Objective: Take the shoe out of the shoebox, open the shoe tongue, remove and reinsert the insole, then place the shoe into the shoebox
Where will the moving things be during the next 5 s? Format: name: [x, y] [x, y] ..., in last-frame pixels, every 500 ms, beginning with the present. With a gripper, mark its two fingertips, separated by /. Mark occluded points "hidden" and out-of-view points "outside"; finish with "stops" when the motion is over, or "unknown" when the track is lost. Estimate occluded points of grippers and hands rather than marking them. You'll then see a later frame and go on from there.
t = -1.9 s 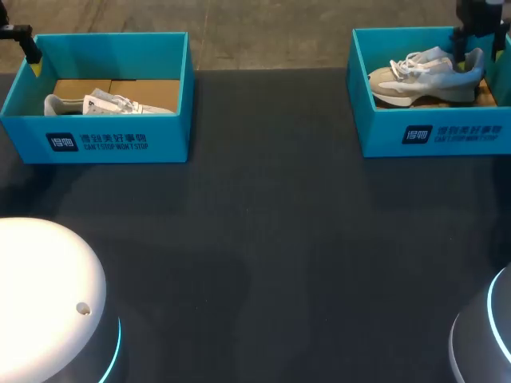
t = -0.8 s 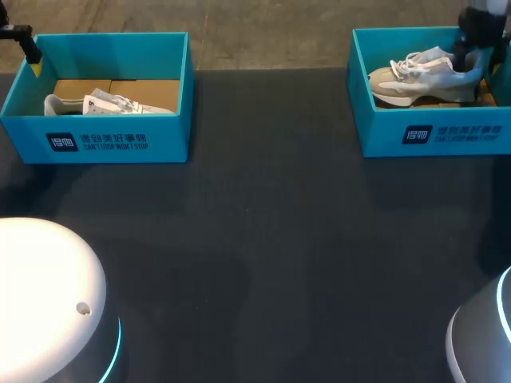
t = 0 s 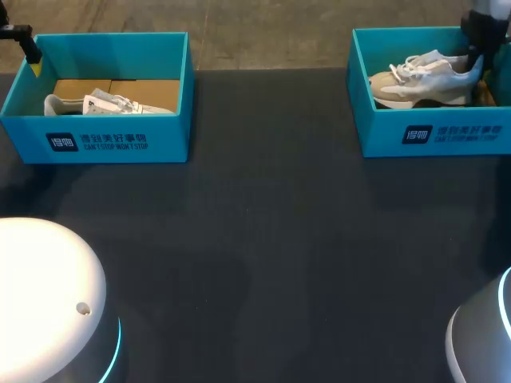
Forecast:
white and beige sneaker: [427, 80] [432, 72] [442, 46] [443, 15] [435, 17] [417, 37] [398, 59] [381, 74] [352, 107] [317, 152] [290, 188]
robot's right gripper: [474, 80]/[479, 79] [482, 70]/[487, 69] [500, 47]/[506, 45] outside [504, 24]/outside [487, 60]/[495, 60] [470, 78]/[478, 78] [447, 95]/[456, 96] [422, 109]/[431, 109] [382, 152]/[390, 151] [368, 191]/[376, 191]

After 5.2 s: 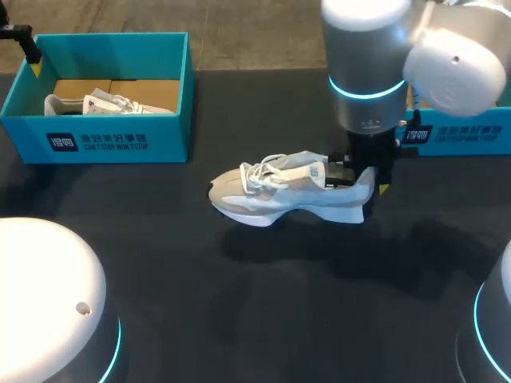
white and beige sneaker: [292, 188] [285, 215] [275, 246] [268, 260] [264, 265] [262, 268] stops
robot's right gripper: [370, 191]/[378, 191] [365, 217]/[373, 216] [351, 248]/[359, 247] [345, 257]/[353, 256] [337, 262]/[345, 261] [334, 270]/[342, 269] [333, 271]/[347, 270] [316, 261]/[361, 259] [331, 243]/[375, 231] [357, 232]/[392, 211] [368, 229]/[395, 211]

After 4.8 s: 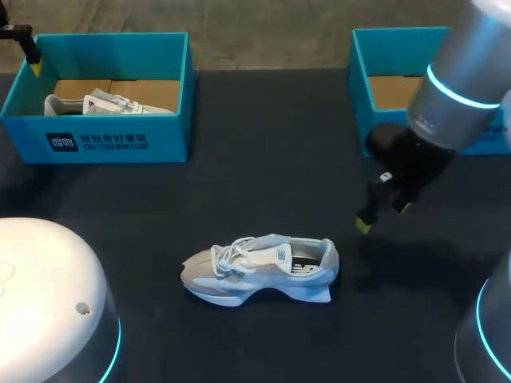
robot's right gripper: [363, 230]/[394, 212] [388, 233]/[405, 209] [402, 249]/[416, 220] [399, 265]/[402, 229] [399, 269]/[399, 231] [386, 272]/[384, 237] [369, 275]/[364, 239] [355, 281]/[352, 244] [344, 284]/[343, 252] [336, 288]/[335, 251] [328, 289]/[326, 251]

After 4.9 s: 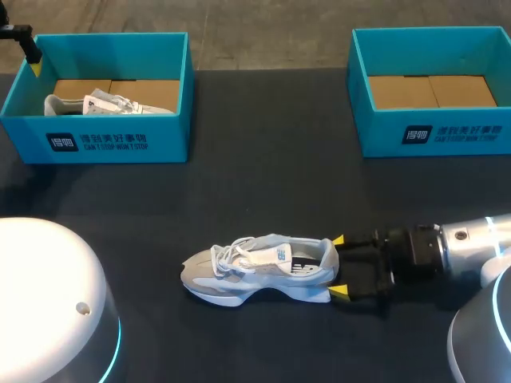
robot's left gripper: [35, 73]/outside [35, 73]/outside [35, 73]/outside [35, 73]/outside [35, 73]/outside [35, 73]/outside [35, 73]/outside [35, 73]/outside [38, 70]/outside [57, 82]/[12, 97] [69, 81]/[32, 105]
robot's right gripper: [329, 289]/[328, 251] [322, 288]/[320, 251] [316, 289]/[314, 252] [312, 291]/[309, 253] [307, 292]/[304, 254] [305, 293]/[301, 254] [303, 293]/[299, 254] stops

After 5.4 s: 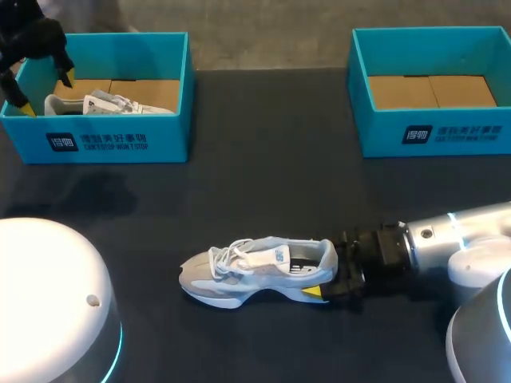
robot's left gripper: [67, 90]/[34, 117] [71, 124]/[59, 155] [68, 136]/[79, 162] [80, 165]/[114, 178] [86, 182]/[129, 188] [123, 204]/[170, 206] [139, 208]/[186, 211] [164, 218]/[211, 226] [205, 219]/[250, 231] [223, 216]/[269, 231] [238, 219]/[283, 236]

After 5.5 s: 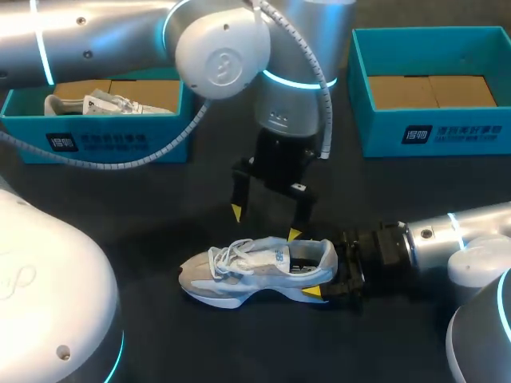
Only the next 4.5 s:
robot's left gripper: [244, 219]/[288, 237] [244, 223]/[288, 242] [251, 230]/[294, 249] [254, 233]/[297, 250] [255, 239]/[298, 254] [247, 249]/[288, 265] [245, 254]/[278, 265] [249, 255]/[262, 258] [245, 252]/[247, 253] [220, 252]/[222, 252]

